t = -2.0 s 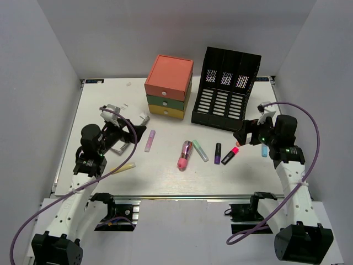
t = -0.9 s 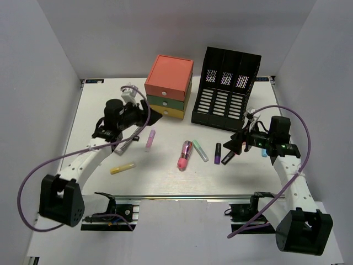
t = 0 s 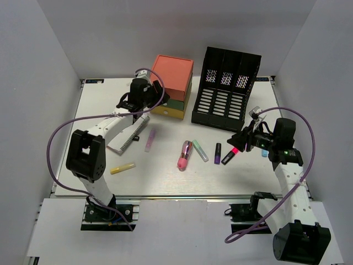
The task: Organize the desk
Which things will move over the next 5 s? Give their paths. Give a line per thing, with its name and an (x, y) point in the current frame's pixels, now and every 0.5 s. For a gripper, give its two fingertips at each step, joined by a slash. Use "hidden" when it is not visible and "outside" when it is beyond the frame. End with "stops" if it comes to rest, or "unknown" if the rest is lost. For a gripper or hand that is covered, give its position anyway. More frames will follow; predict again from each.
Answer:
pink-capped tube of pens: (185, 156) (185, 156) (185, 156) (185, 156) (185, 156) (185, 156) (185, 156) (185, 156) hidden (168, 133) (157, 93)
robot's left gripper: (160, 99)/(169, 97) (161, 95)/(169, 93) (164, 94)/(168, 93) (161, 102)/(164, 101) (156, 108)/(169, 105) (153, 118)/(153, 118) (125, 125)/(140, 125) (118, 124)/(134, 124) (117, 124)/(133, 124) (114, 124)/(130, 123) (112, 124)/(128, 123)
robot's right gripper: (227, 140)/(231, 136) (228, 139)/(232, 136) (228, 139)/(232, 136) (228, 139)/(232, 136) (225, 144)/(233, 136) (219, 160)/(220, 147) (201, 161)/(192, 147) (190, 157)/(179, 147) (187, 155)/(180, 149) (170, 138)/(166, 128) (156, 98)/(160, 88)

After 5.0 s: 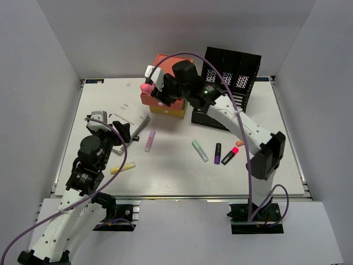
pink-capped tube of pens: (157, 92) (163, 87) (164, 90) (163, 95) hidden hidden hidden hidden hidden hidden hidden
robot's left gripper: (112, 124)/(128, 123) (116, 123)/(132, 123) (116, 123)/(132, 123) (117, 123)/(132, 123) (122, 123)/(128, 123) (119, 123)/(131, 123) (119, 123)/(131, 124) (119, 123)/(131, 124) (134, 125)/(140, 126) (128, 128)/(140, 128) (130, 126)/(142, 128)
robot's right gripper: (156, 98)/(160, 88) (165, 93)/(170, 84) (164, 95)/(169, 85) (163, 90)/(164, 89) (162, 110)/(162, 110) (170, 101)/(170, 101) (172, 96)/(172, 96) (172, 93)/(172, 93) (171, 122)/(178, 107) (191, 136)/(197, 127) (200, 135)/(205, 124)

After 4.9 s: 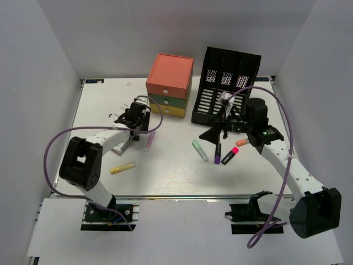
white booklet: (125, 128) (125, 128) (122, 127) (119, 126) (119, 126) (118, 126) (117, 126) (119, 117) (124, 106) (129, 106) (155, 122)
robot's left gripper: (130, 125)/(142, 127) (132, 126)/(142, 129) (130, 125)/(137, 127) (131, 124)/(132, 124) (127, 123)/(136, 127) (126, 125)/(132, 128) (126, 125)/(127, 126) (127, 113)/(127, 113) (126, 103)/(126, 103) (128, 100)/(128, 100) (151, 115)/(151, 115)
robot's right gripper: (199, 135)/(205, 124) (203, 134)/(208, 122) (205, 133)/(210, 122) (207, 133)/(211, 122) (208, 132)/(212, 121) (208, 132)/(212, 121) (209, 133)/(212, 122) (209, 134)/(212, 123) (209, 134)/(212, 123) (207, 136)/(209, 129) (199, 144)/(198, 136)

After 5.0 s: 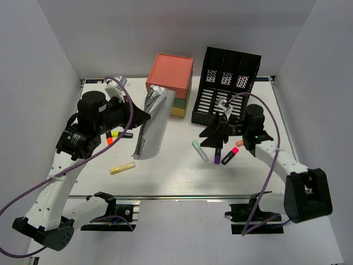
white booklet: (154, 123) (176, 119) (181, 119) (189, 114) (209, 86) (239, 76) (254, 81) (253, 78) (248, 86) (243, 93) (240, 93)
robot's left gripper: (150, 115)/(150, 115) (165, 112)/(165, 112) (168, 112)/(168, 112) (169, 113)/(169, 113) (158, 106)/(168, 104) (131, 122)/(147, 123) (123, 134)/(141, 137) (121, 133)/(139, 135) (121, 132)/(139, 134) (125, 133)/(142, 135) (147, 133)/(149, 134)
robot's right gripper: (200, 143)/(199, 135) (196, 131)/(193, 133) (196, 128)/(192, 125) (197, 115)/(197, 115) (214, 88)/(214, 88) (246, 76)/(246, 76) (261, 80)/(261, 80) (257, 77)/(257, 77) (250, 85)/(250, 85) (238, 91)/(253, 92) (236, 86)/(236, 86)

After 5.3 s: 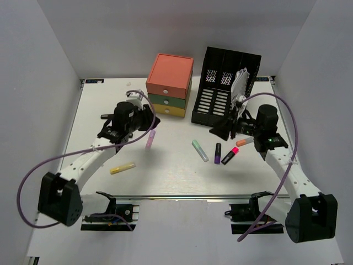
robot's left gripper: (153, 120)/(160, 120) (161, 111)/(164, 111) (163, 113)/(169, 111) (164, 106)/(171, 104) (164, 103)/(170, 101) (165, 102)/(168, 101) (163, 109)/(166, 108) (160, 112)/(166, 110) (153, 113)/(166, 109) (139, 123)/(145, 123) (116, 128)/(130, 127)
robot's right gripper: (209, 129)/(213, 124) (212, 130)/(212, 130) (212, 133)/(213, 131) (212, 133)/(213, 131) (213, 133)/(214, 131) (213, 133)/(214, 131) (214, 133)/(215, 131) (213, 135)/(216, 128) (212, 138)/(216, 130) (209, 135)/(211, 133) (209, 146)/(219, 142)

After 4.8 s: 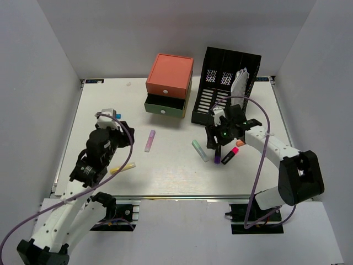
black highlighter with purple cap: (218, 153) (218, 153) (218, 153) (219, 153) (200, 111) (173, 103) (168, 99) hidden hidden hidden hidden
robot's left gripper: (119, 129)/(133, 128) (114, 128)/(129, 128) stops
robot's right gripper: (207, 147)/(217, 142) (214, 150)/(222, 148) (214, 153)/(222, 151) (216, 151)/(220, 150) (195, 111)/(198, 107) (168, 103)/(169, 97) (165, 95)/(167, 90) (166, 96)/(166, 96) (208, 119)/(209, 119) (225, 150)/(232, 147) (228, 158)/(237, 155)

